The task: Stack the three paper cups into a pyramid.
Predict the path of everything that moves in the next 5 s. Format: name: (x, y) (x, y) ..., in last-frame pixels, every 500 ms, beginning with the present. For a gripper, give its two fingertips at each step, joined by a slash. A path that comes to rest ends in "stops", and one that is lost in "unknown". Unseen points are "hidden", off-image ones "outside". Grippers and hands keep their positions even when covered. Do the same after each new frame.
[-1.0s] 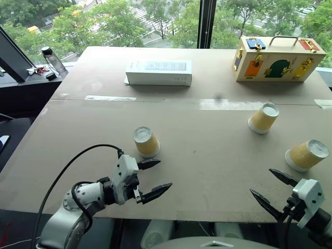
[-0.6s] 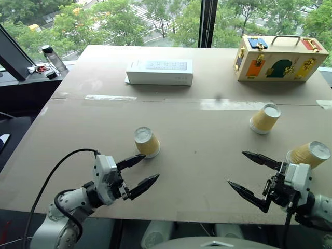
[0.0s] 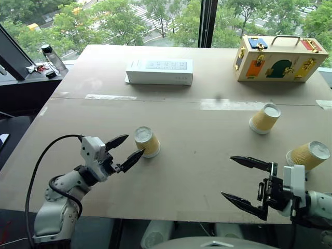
yellow ribbed paper cup: (147, 143) (151, 139) (185, 128) (187, 130) stops
left gripper: (129, 135)/(145, 148) (144, 131)/(155, 139) (181, 118)/(188, 128) (177, 118)/(185, 131) (169, 122)/(178, 140) (179, 133)/(183, 160) (181, 143)/(181, 173) (178, 146)/(178, 176) (178, 145)/(178, 175) (183, 139)/(184, 170) (184, 139)/(185, 169)
right gripper: (230, 158)/(220, 192) (236, 159)/(223, 190) (252, 155)/(230, 175) (262, 148)/(236, 166) (292, 138)/(264, 146) (330, 139)/(302, 135) (328, 141)/(300, 139) (319, 141)/(294, 139) (323, 141)/(295, 139) (326, 144)/(301, 141) (327, 143)/(307, 140)

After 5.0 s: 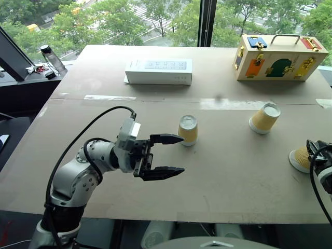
yellow ribbed paper cup: (311, 157) (312, 155) (310, 154) (305, 152) (235, 129) (213, 133) (210, 135) (208, 136) stops
yellow ribbed paper cup: (264, 119) (264, 119) (264, 119) (263, 119) (261, 117) (261, 117) (261, 117) (261, 117) (259, 116) (252, 108) (203, 103)
left gripper: (184, 139)/(185, 169) (185, 139)/(186, 169) (185, 139)/(186, 170) (184, 139)/(185, 169) (159, 135)/(164, 157) (147, 139)/(153, 161) (147, 137)/(153, 161) (149, 136)/(155, 161) (151, 136)/(156, 162) (147, 137)/(152, 162) (122, 144)/(128, 167)
right gripper: (327, 143)/(307, 140) (322, 143)/(301, 140) (321, 141)/(303, 140) (315, 139)/(300, 141) (244, 113)/(227, 125) (217, 118)/(205, 131) (235, 111)/(220, 123) (257, 103)/(239, 113) (269, 101)/(254, 107) (260, 95)/(245, 102) (208, 83)/(194, 101)

